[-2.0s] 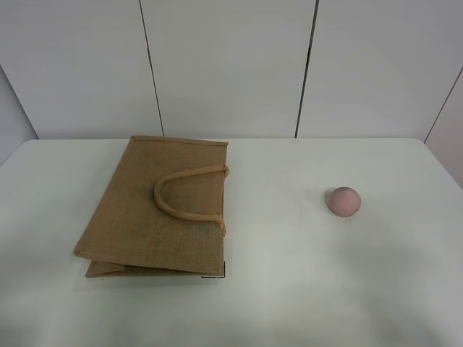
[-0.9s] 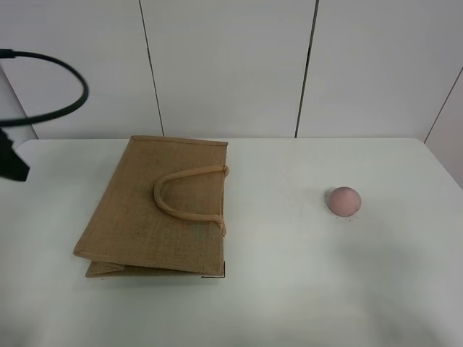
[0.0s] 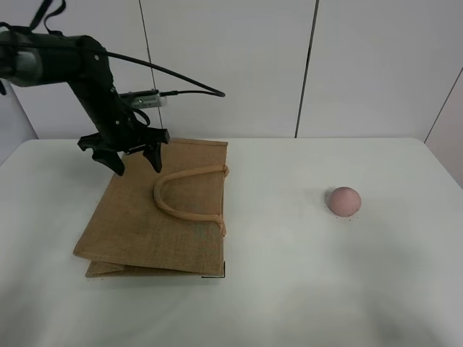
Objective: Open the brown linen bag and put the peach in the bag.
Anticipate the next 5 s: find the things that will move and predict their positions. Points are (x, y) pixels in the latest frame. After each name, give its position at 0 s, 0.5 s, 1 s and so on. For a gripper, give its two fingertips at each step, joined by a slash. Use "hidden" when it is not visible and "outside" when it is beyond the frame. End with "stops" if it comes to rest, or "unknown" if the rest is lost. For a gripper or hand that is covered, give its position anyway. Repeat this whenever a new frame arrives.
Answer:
brown linen bag: (162, 207) (162, 208) (163, 210) (164, 209) (163, 207) (162, 201) (161, 188) stops
left gripper: (121, 175)/(158, 172) (140, 193)/(175, 191) (142, 203)/(174, 203) (150, 203)/(167, 203) (153, 180)/(161, 182) (142, 105)/(151, 107) (124, 60)/(135, 63) (119, 52)/(131, 55) (117, 49)/(129, 52) stops
right gripper: outside outside outside outside outside outside outside outside (365, 184)/(416, 183) (331, 192)/(376, 189) (325, 201)/(368, 199)

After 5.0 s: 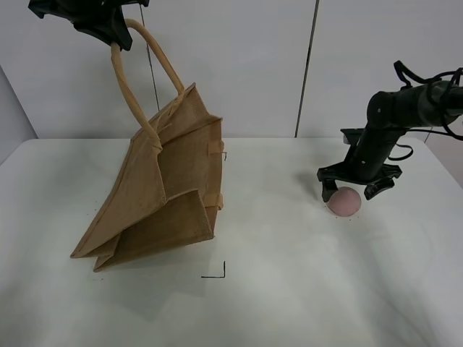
brown linen bag: (161, 184) (161, 184) (163, 185) (165, 184) (167, 181) (169, 181) (173, 183) stops
pink peach: (344, 202) (345, 199) (342, 140) (275, 125) (191, 146) (181, 170) (176, 183) (166, 184) stops
left gripper: (116, 48)/(128, 51) (116, 48)/(128, 51) (120, 48)/(132, 51) (118, 43)/(131, 46) (114, 38)/(127, 40) stops
right gripper: (325, 202)/(367, 200) (340, 201)/(351, 196) (336, 145)/(348, 138) (269, 129)/(280, 123) (185, 147)/(195, 142) (175, 169)/(187, 164) (166, 174)/(183, 170) (202, 162)/(239, 152) (263, 164)/(304, 155) (335, 157)/(381, 156) (362, 164)/(412, 164)

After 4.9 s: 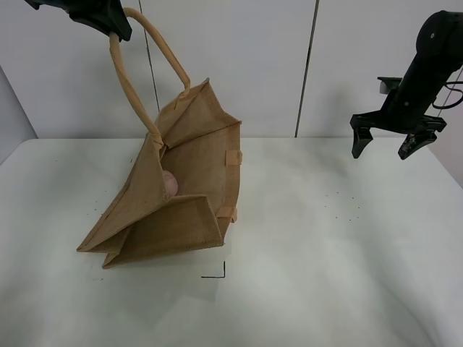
brown linen bag: (172, 183) (172, 183) (172, 183) (172, 183) (172, 183) (175, 186) (179, 198) (180, 205) stops
left gripper: (114, 38)/(127, 40) (114, 38)/(127, 40) (114, 38)/(127, 40) (114, 38)/(127, 40) (114, 38)/(127, 40) (120, 45)/(133, 48) (153, 106)/(163, 109) (169, 158)/(185, 157) (153, 163)/(179, 162) (110, 160)/(136, 158) (65, 156)/(92, 151)
right gripper: (355, 158)/(402, 159) (400, 194)/(460, 193) (444, 277)/(462, 277) outside outside outside outside outside outside outside outside

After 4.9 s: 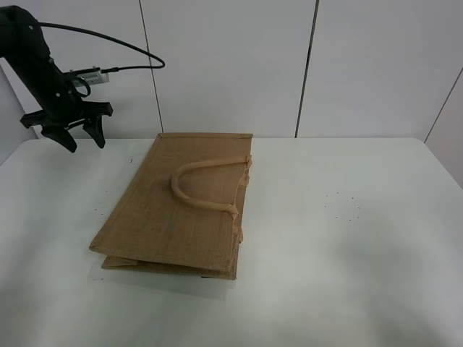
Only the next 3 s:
left gripper: (74, 152)/(102, 147) (20, 176)/(37, 172) outside outside outside outside outside

